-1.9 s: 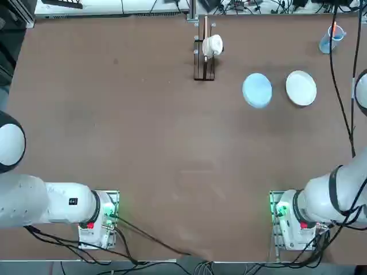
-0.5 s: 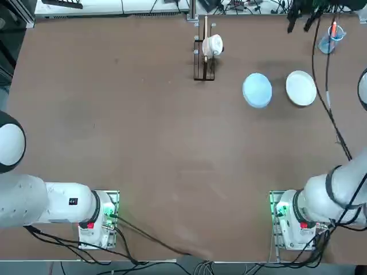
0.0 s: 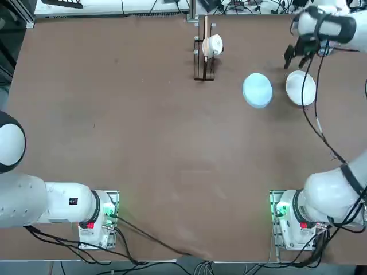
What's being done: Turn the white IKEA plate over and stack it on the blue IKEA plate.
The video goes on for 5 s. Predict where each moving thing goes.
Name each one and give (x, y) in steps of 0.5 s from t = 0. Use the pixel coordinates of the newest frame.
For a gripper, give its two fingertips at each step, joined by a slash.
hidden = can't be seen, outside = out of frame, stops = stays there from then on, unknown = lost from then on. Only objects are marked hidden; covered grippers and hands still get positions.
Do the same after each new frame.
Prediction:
white plate: (301, 88) (301, 88) (302, 89) (302, 88) (303, 85) (303, 71) (302, 54) (281, 51) (268, 50) (259, 53) (251, 61)
black two-finger gripper: (286, 68)/(300, 68) (283, 83)/(297, 82) (282, 92)/(292, 91) (285, 93)/(290, 92) (286, 88)/(290, 87) (289, 72)/(292, 72) (287, 54)/(290, 53) (273, 44)/(276, 44) (266, 38)/(269, 39) (265, 41)/(267, 44) (260, 54)/(262, 57)

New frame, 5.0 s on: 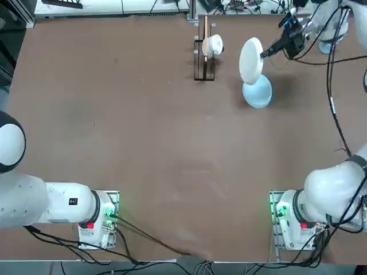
white plate: (251, 61) (251, 74) (249, 79) (248, 85) (253, 84) (258, 84) (259, 81) stops
black two-finger gripper: (260, 54)/(262, 57) (260, 70)/(261, 73) (259, 78)/(260, 80) (257, 85)/(259, 88) (264, 85)/(265, 88) (270, 86)/(271, 89) (274, 85)/(276, 89) (283, 75)/(288, 80) (292, 58)/(296, 62) (285, 47)/(294, 49) (269, 47)/(283, 48)

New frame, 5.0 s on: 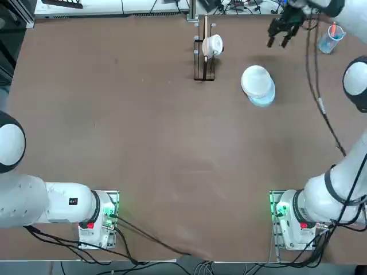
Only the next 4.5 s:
white plate: (256, 81) (256, 81) (256, 81) (256, 81) (256, 81) (257, 84) (259, 87) stops
black two-finger gripper: (269, 47)/(283, 48) (257, 73)/(272, 74) (262, 80)/(276, 82) (263, 82)/(278, 84) (264, 84)/(279, 85) (266, 87)/(281, 89) (269, 91)/(283, 93) (271, 95)/(285, 96) (273, 81)/(288, 82) (282, 49)/(300, 49)

